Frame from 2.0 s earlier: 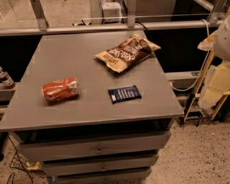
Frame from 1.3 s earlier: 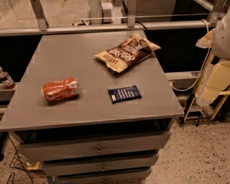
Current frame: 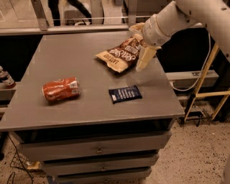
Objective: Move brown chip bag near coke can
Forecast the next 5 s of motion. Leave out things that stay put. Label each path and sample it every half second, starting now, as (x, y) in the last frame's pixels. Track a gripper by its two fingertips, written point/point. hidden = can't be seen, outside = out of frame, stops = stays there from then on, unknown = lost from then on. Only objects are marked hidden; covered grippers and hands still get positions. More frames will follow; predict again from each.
brown chip bag: (127, 53) (127, 53) (127, 53) (127, 53) (127, 52) (126, 50) (124, 48) (118, 44) (115, 45) (107, 43) (98, 44)
robot gripper: (129, 29)/(138, 70) (128, 30)/(137, 71) (125, 34)/(134, 73) (121, 39)/(130, 73) (116, 50)/(122, 68) (113, 53)/(115, 60) (106, 49)/(108, 52) (98, 41)/(100, 44) (96, 41)/(98, 44) (87, 34)/(90, 37) (77, 31)/(80, 34)

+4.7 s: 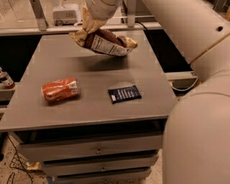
brown chip bag: (104, 42) (95, 45) (80, 48) (69, 50) (68, 51) (67, 55) (63, 60) (59, 65) (58, 67) (58, 68) (59, 69)
robot gripper: (84, 30)/(87, 33) (73, 31)/(76, 34) (57, 33)/(60, 36) (44, 36)/(48, 39) (43, 40)/(47, 43) (40, 47)/(43, 50) (34, 55)/(38, 57) (29, 63)/(33, 65) (28, 67)/(32, 69) (27, 70)/(31, 71) (20, 67)/(35, 74)

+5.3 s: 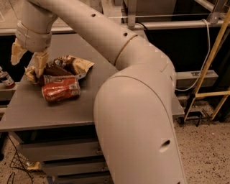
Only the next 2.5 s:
brown chip bag: (59, 70) (63, 69) (70, 68) (75, 67) stops
red coke can: (61, 89) (61, 89) (63, 91) (65, 93) (65, 94) (65, 95)
robot gripper: (14, 64)/(38, 77) (5, 55)/(50, 79) (14, 51)/(64, 78) (32, 49)/(78, 77) (46, 49)/(89, 74) (55, 48)/(95, 72)

